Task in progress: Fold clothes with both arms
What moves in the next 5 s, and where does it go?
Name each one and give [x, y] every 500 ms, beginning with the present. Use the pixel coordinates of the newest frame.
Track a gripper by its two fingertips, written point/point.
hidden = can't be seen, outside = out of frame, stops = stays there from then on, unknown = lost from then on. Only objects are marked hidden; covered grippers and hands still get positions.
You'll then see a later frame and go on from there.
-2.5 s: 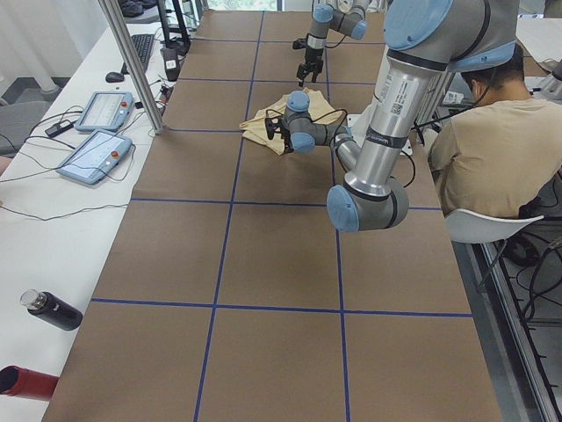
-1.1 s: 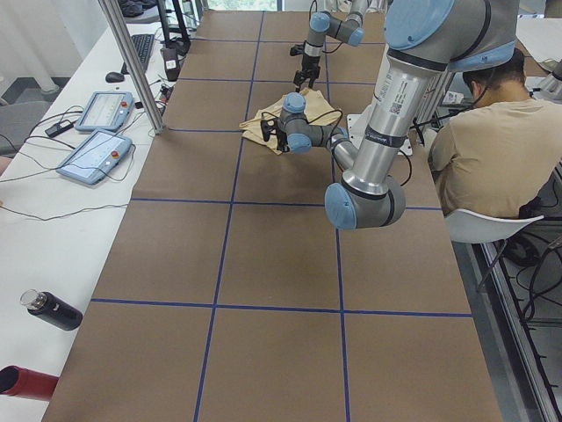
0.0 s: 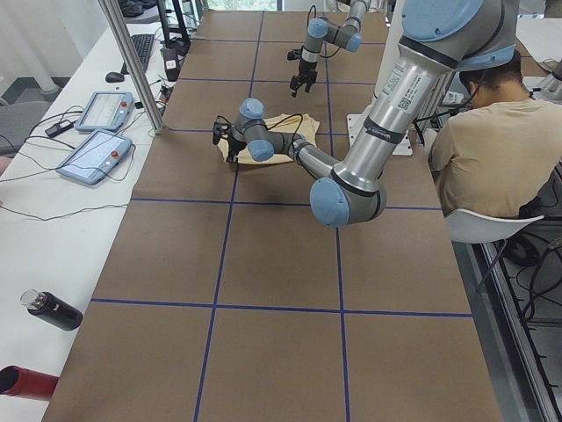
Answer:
robot's left gripper: [230, 161]/[230, 161] [218, 156]/[219, 147] [221, 154]/[222, 144] [222, 155]/[223, 145] [222, 154]/[223, 144] [223, 154]/[223, 144] [223, 154]/[223, 144] [224, 155]/[224, 145] [224, 154]/[225, 144] [238, 150]/[237, 140] [288, 143]/[284, 131]
robot's right gripper: [294, 97]/[306, 93] [296, 105]/[309, 102] [304, 113]/[318, 112] [301, 118]/[315, 118] [299, 119]/[311, 120] [300, 120]/[311, 120] [299, 120]/[310, 120] [300, 120]/[308, 120] [305, 120]/[305, 120] [307, 117]/[307, 117] [319, 119]/[319, 119]

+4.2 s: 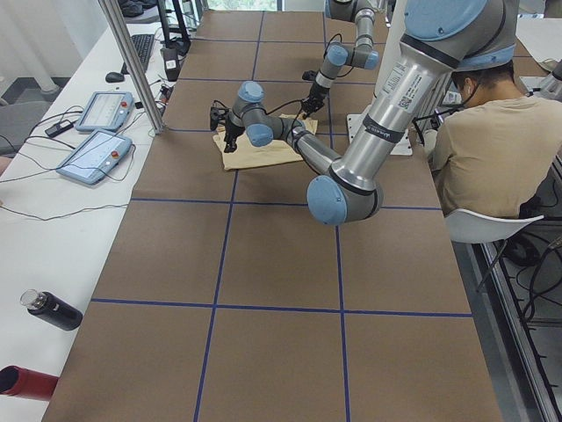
pale yellow shirt: [266, 143] [272, 142] [277, 141] stops
robot's left gripper: [226, 152]/[226, 142] [259, 147]/[256, 136] [309, 140]/[303, 128] [325, 151]/[319, 141] [329, 156]/[323, 147] [333, 154]/[330, 149] [332, 149]/[332, 148] [334, 151]/[331, 147] [335, 154]/[330, 145] [333, 153]/[329, 147] [332, 155]/[328, 149]
robot's right gripper: [305, 119]/[305, 119] [314, 119]/[314, 119] [319, 118]/[320, 118] stops

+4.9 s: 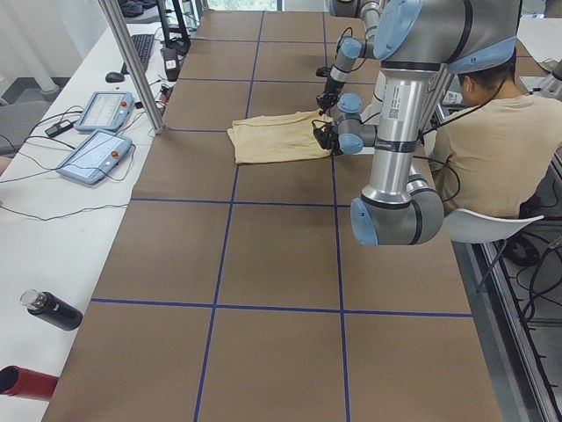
pale yellow shirt: [280, 138] [280, 138] [281, 137] [285, 135] [276, 138] [269, 138] [262, 139] [257, 139] stops
robot's left gripper: [332, 155]/[328, 149] [330, 152]/[330, 152] [334, 139]/[333, 139] [331, 129]/[331, 128] [301, 133]/[301, 133] [274, 139]/[273, 139] [253, 147]/[253, 147] [235, 158]/[234, 154] [229, 162]/[227, 143] [233, 166]/[235, 146] [229, 191]/[239, 170]
robot's right gripper: [321, 116]/[321, 116] [321, 116]/[322, 116] [324, 114]/[325, 114] [318, 99]/[318, 100] [285, 101]/[286, 101] [263, 109]/[264, 109] [251, 116]/[252, 116] [235, 116]/[237, 116] [216, 101]/[229, 99] [218, 78]/[231, 74] [233, 46]/[239, 41]

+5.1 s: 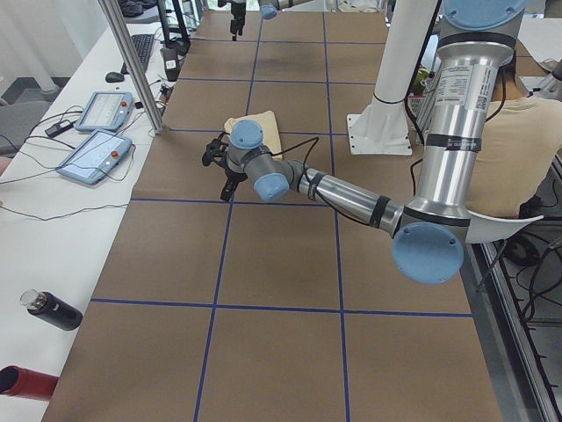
robot's left gripper: [227, 196]/[238, 175] [222, 235]/[240, 215] [232, 243]/[250, 219] [237, 235]/[253, 210] [236, 233]/[253, 208] [239, 234]/[256, 210] [241, 247]/[260, 225] [241, 250]/[259, 227] [244, 246]/[262, 223] [247, 244]/[264, 221] [251, 261]/[267, 237]
robot's right gripper: [235, 43]/[241, 38] [253, 26]/[253, 20] [259, 19]/[258, 13] [265, 19]/[264, 12] [268, 18]/[267, 12] [271, 16]/[270, 9] [273, 12]/[273, 7] [281, 23]/[280, 18] stops

